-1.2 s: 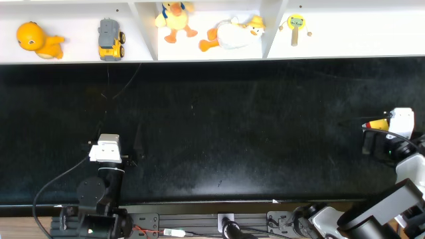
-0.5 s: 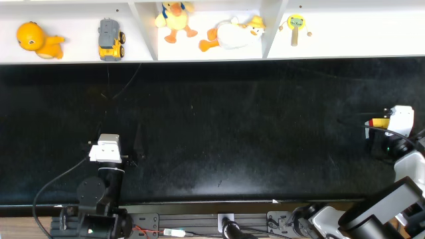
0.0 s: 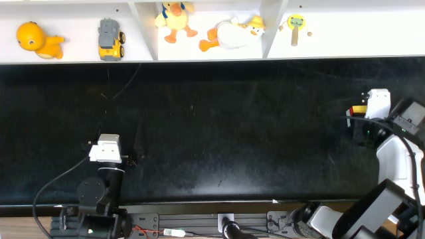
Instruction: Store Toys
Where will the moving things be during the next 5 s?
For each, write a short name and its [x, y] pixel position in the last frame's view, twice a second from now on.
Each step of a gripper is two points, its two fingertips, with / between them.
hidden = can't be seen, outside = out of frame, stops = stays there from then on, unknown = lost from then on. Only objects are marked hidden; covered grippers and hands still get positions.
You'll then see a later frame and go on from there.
Rubik's cube: [359, 118] [369, 89] [379, 60] [377, 41] [370, 42] stops
robot's right gripper: [354, 121]/[371, 121] [379, 93]/[398, 94] [379, 64]/[399, 64] [372, 44]/[390, 43] [363, 42]/[387, 40] [355, 48]/[392, 45] [338, 78]/[376, 80] [286, 104]/[320, 99] [291, 132]/[326, 128] [294, 144]/[328, 143] [295, 142]/[329, 143]

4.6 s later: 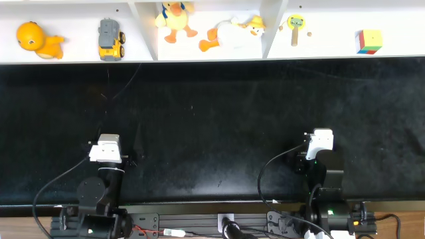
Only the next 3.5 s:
robot's right gripper: [294, 143]/[328, 143] [296, 139]/[330, 141] [291, 125]/[327, 123] [282, 123]/[319, 116] [280, 124]/[316, 116] [282, 123]/[319, 116] [290, 121]/[328, 116] [290, 121]/[328, 116]

